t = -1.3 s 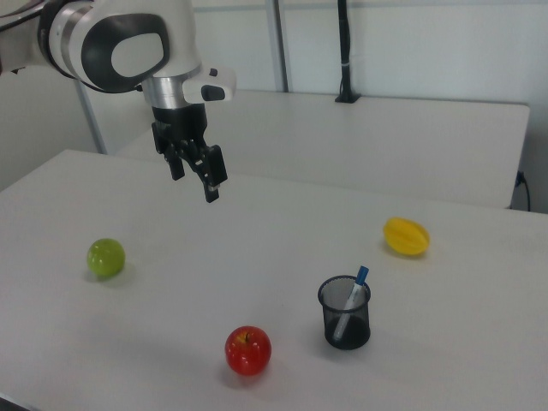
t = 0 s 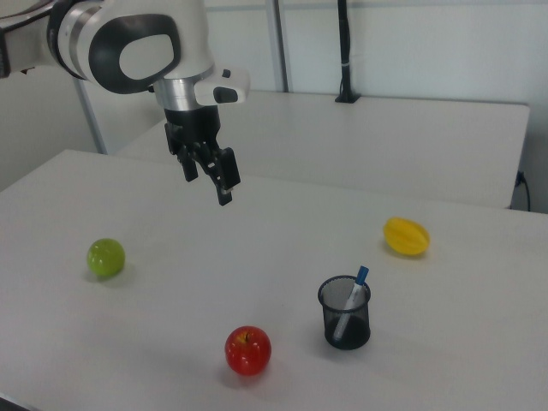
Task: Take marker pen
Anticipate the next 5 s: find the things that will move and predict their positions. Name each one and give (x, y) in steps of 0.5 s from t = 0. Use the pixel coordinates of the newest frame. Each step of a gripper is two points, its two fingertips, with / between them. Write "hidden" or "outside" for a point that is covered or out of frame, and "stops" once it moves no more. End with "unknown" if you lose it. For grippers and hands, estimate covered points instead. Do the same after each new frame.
blue and white marker pen: (351, 303) (351, 303) (351, 303) (351, 303) (351, 303) (351, 303) (351, 303) (352, 304) (352, 305) (353, 307) (354, 288)
gripper: (225, 203)/(194, 181) (283, 209)/(247, 187) (355, 239)/(313, 219) (393, 259)/(347, 237) (407, 279)/(367, 257) (405, 294)/(371, 271) (388, 292)/(356, 271) (382, 287)/(357, 272) (378, 286)/(361, 276) (373, 283)/(365, 279) (376, 269)/(368, 264)

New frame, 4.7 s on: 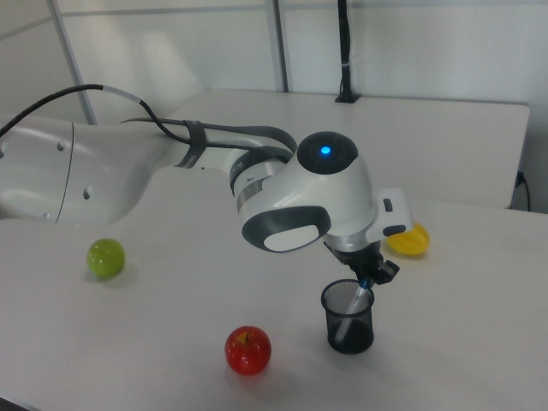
blue and white marker pen: (354, 307) (355, 275) (316, 254) (249, 242) (189, 233) (178, 253) (177, 269) (180, 283) (182, 288) stops
gripper: (373, 283)/(365, 278) (377, 251)/(369, 247) (344, 213)/(336, 208) (264, 206)/(257, 201) (211, 209)/(205, 205) (197, 228)/(191, 224) (197, 257)/(191, 254) (198, 260)/(191, 257) (208, 262)/(187, 253) (216, 239)/(189, 226) (218, 211)/(191, 194)

